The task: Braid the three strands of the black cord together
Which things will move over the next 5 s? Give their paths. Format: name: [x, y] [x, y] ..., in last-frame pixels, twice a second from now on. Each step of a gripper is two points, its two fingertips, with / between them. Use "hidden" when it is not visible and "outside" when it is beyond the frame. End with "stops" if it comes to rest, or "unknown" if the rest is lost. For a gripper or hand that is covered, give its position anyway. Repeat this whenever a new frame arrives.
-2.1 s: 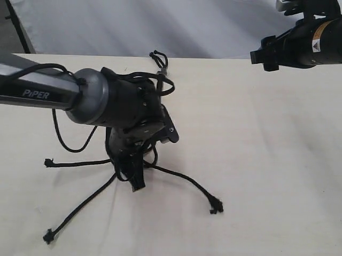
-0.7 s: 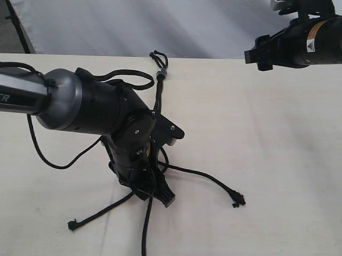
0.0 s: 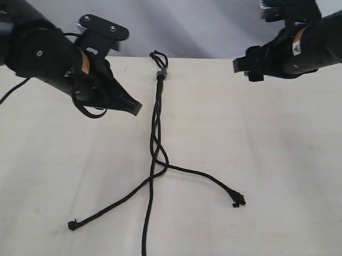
black three-strand cord: [155, 162] [155, 162] [155, 162] [155, 162] [156, 162] [156, 162] [156, 162] [156, 162] [159, 161] [169, 153] [169, 151]
robot's left gripper: [116, 104]/[117, 105] [66, 81]/[67, 82] [64, 77]/[65, 77] [64, 77]/[65, 77] [64, 77]/[65, 77] [64, 78]/[65, 78] stops
robot's right gripper: [245, 72]/[279, 66] [157, 172]/[168, 165] [134, 221]/[157, 205] [149, 227]/[152, 225] [158, 194]/[158, 194] [155, 223]/[156, 223] [148, 200]/[148, 200] [143, 231]/[165, 217] [155, 233]/[156, 232] [204, 150]/[205, 149] [210, 163]/[211, 162]

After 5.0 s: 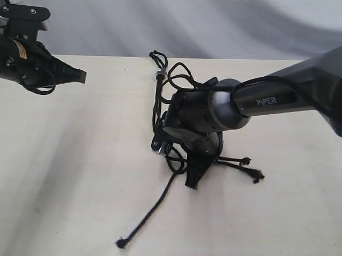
black three-strand cord: [169, 151] [153, 166] stops
robot's right gripper: [210, 163]/[211, 162] [167, 233]/[167, 232] [172, 224]/[172, 223] [158, 228]/[174, 194] [165, 133]/[196, 101] [233, 130]/[233, 130] [265, 182]/[265, 182] [274, 204]/[274, 204] outside outside outside

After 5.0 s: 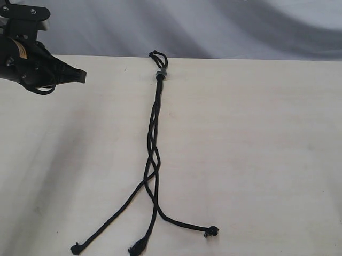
robot's left gripper: [63, 80]/[64, 80] [63, 80]/[64, 80] [53, 56]/[54, 56] outside outside outside outside outside outside stops

